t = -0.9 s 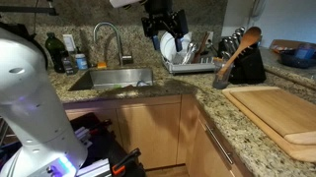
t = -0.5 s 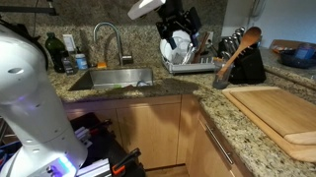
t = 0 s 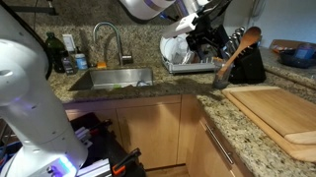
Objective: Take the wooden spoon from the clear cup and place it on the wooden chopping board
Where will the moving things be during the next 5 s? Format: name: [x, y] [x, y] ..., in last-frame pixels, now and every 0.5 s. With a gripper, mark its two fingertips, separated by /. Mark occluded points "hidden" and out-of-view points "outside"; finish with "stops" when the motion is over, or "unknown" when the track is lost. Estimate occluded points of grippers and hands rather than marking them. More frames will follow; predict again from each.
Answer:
gripper: [224, 56]/[204, 58] [251, 48]/[229, 49] [263, 46]/[246, 39] [245, 30]/[228, 24] [233, 53]/[220, 43] [246, 63]/[233, 53] [241, 65]/[228, 55] [238, 69]/[225, 60] [240, 66]/[228, 57] [240, 66]/[228, 57] [240, 65]/[234, 61]

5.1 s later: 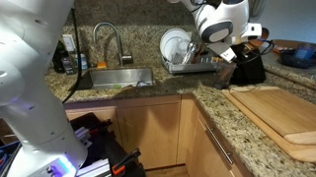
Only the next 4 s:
wooden spoon: [247, 50] [246, 49] [249, 45] [259, 38] [267, 58] [275, 78] [278, 97] [276, 107] [277, 109]
gripper: [240, 64]/[235, 61] [240, 63]/[236, 61] [241, 60]/[238, 57] [258, 43]/[254, 41] [286, 32]/[282, 30] [300, 50]/[298, 46] [264, 111]/[266, 107] [262, 107]/[265, 104] [265, 102]/[270, 93]

